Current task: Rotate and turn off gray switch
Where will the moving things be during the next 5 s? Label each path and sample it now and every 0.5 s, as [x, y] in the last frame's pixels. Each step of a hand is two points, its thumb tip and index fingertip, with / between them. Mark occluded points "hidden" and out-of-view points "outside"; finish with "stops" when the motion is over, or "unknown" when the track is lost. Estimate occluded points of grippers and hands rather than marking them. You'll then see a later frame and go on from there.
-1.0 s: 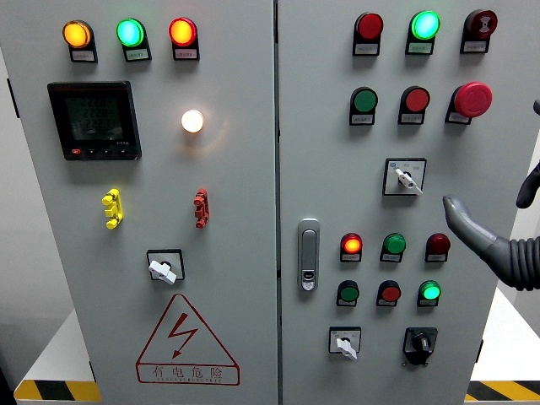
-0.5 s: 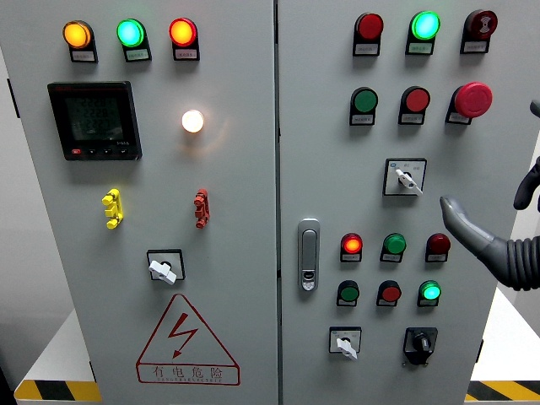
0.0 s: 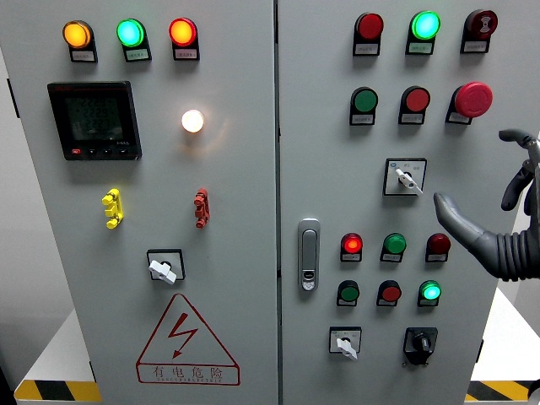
gray robot hand: [438, 196]/[501, 135] [421, 191]/[467, 171] [398, 190]/[441, 181] [389, 191]/[432, 186] [384, 192]/[426, 188] [379, 193]/[422, 188] [376, 189]/[418, 186] [385, 183]/[417, 187] [392, 178]/[417, 189] [397, 173]/[417, 191] [404, 174]/[418, 191]

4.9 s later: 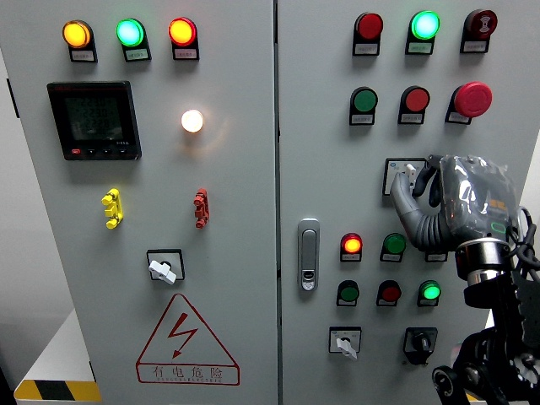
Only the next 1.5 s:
gray robot hand: [401, 175]/[416, 193] [418, 169]/[426, 182] [428, 179]/[447, 158] [428, 214]/[486, 132]

